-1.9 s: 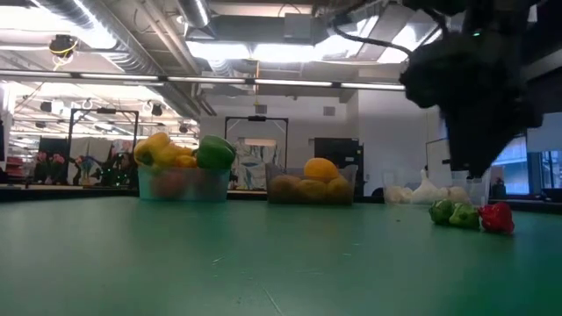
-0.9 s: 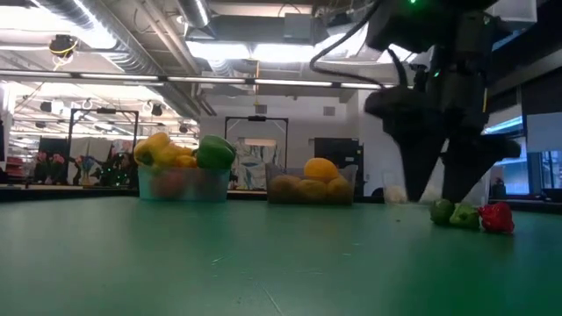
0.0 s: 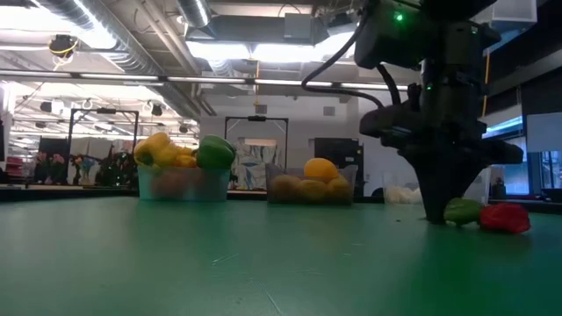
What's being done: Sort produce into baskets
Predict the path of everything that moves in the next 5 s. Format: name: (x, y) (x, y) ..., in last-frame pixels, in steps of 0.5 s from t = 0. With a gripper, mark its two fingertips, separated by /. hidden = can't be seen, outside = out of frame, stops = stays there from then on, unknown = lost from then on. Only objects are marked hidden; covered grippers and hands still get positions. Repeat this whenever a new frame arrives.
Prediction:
small dark green pepper: (462, 212) (414, 179) hidden hidden hidden hidden hidden hidden hidden hidden hidden
robot's right gripper: (436, 223)/(440, 224) (393, 189)/(393, 189) (252, 59)/(252, 59) outside outside outside outside (308, 122)/(313, 136) (442, 105)/(439, 113) (462, 170)/(501, 178) (466, 206)/(511, 210)

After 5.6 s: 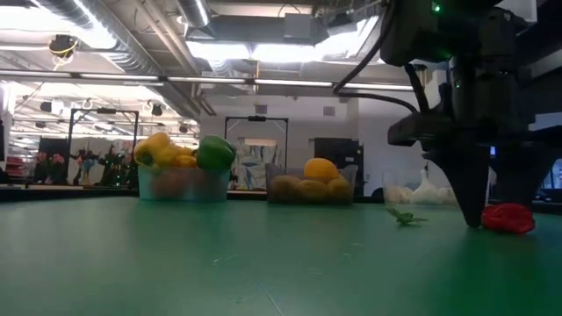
small light green pepper: hidden (426, 184) (284, 83) hidden hidden hidden hidden hidden hidden hidden hidden
small red pepper: (508, 219) (522, 219) (528, 219) stops
robot's right gripper: (479, 230)/(518, 232) (480, 224)/(491, 225) (267, 92)/(273, 101) outside outside outside outside outside outside/(430, 15) (554, 101)/(532, 126) (543, 206)/(507, 202)

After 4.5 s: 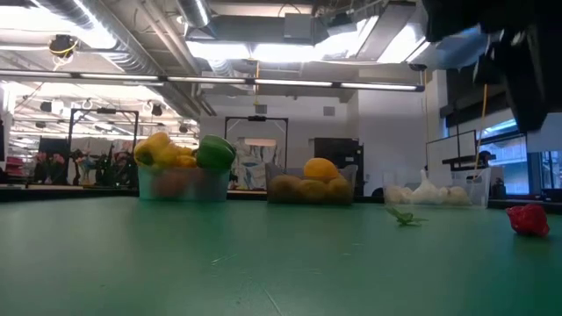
small red pepper: (528, 219) (528, 219) (522, 217) (448, 169) hidden hidden hidden hidden hidden hidden hidden
robot's left gripper: outside (76, 0)/outside (74, 2)/outside (74, 3)/outside (74, 3)/outside (74, 2)/outside (73, 3)/outside (70, 8)/outside outside outside outside
robot's right gripper: (554, 101)/(532, 126) (543, 206)/(507, 202) (547, 244)/(518, 236) (442, 185)/(440, 186) outside outside outside outside outside outside outside

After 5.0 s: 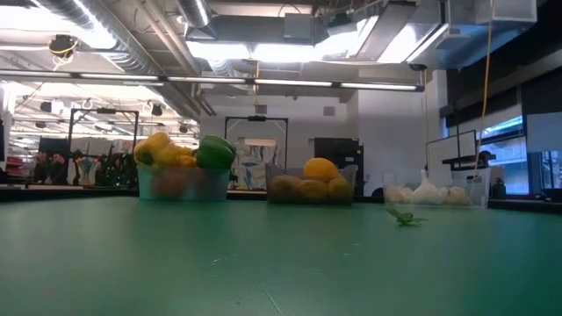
robot's left gripper: outside outside outside outside (129, 10)/outside (140, 23)/outside (140, 55)/(112, 13) (140, 61)/(115, 18) (139, 73)/(115, 34) stops
robot's right gripper: outside outside outside outside outside outside outside/(501, 3) (538, 27)/(486, 49) (538, 36)/(487, 56) stops

